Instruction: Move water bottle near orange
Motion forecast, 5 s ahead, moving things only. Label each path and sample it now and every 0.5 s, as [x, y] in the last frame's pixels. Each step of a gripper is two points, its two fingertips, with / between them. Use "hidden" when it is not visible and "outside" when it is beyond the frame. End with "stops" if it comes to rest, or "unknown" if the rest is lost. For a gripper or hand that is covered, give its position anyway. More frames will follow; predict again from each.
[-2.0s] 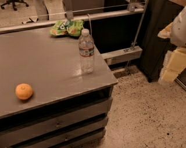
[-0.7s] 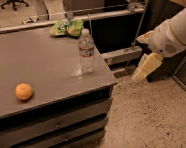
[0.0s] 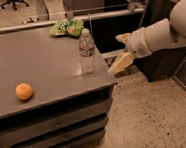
clear plastic water bottle: [87, 52] [87, 52] [86, 51] [86, 49] [85, 47] [84, 48] [84, 49] [73, 46] [61, 42] [50, 46] [42, 50]
robot gripper: [110, 72]/[116, 38] [100, 67]/[108, 37] [93, 62]/[100, 38] [87, 57]/[92, 41] [82, 52]/[84, 44] [81, 53]/[83, 45] [80, 54]/[82, 45] [69, 50]/[71, 42] [58, 47]/[61, 38] [47, 50]/[50, 41] [39, 54]/[42, 45]

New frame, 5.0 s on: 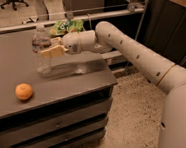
clear plastic water bottle: [42, 50] [38, 52] [37, 55] [34, 57] [31, 59] [30, 60] [30, 60] [37, 59] [38, 59] [40, 59] [41, 59]
robot gripper: [39, 54]/[42, 45] [36, 57]/[39, 47] [35, 59]/[37, 49] [33, 61]/[35, 51] [30, 64]/[32, 53] [28, 65]/[30, 53] [27, 66]/[30, 53] [34, 75]/[37, 46] [36, 73]/[39, 44] [37, 70]/[40, 43] [35, 65]/[38, 43]

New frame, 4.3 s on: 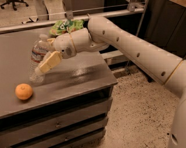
clear plastic water bottle: [39, 59] [40, 59] [42, 59] [43, 57] [44, 54] [42, 52] [39, 53] [36, 53] [33, 55] [32, 58] [31, 58]
robot gripper: [37, 72]/[40, 42] [36, 67]/[38, 43] [34, 62]/[36, 43] [34, 57]/[35, 42] [34, 53]/[34, 40] [33, 52]/[31, 39] [29, 54]/[27, 41] [25, 55]/[23, 43] [22, 58]/[21, 45] [21, 61]/[19, 47] [20, 61]/[19, 48]

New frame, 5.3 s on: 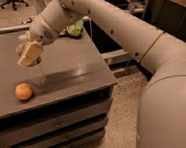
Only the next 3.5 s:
robot gripper: [20, 64]/[17, 50] [20, 66]/[16, 52] [19, 67]/[16, 53] [20, 67]/[16, 52] [20, 67]/[16, 50] [27, 72]/[19, 43] [37, 72]/[30, 39] [52, 68]/[47, 34]

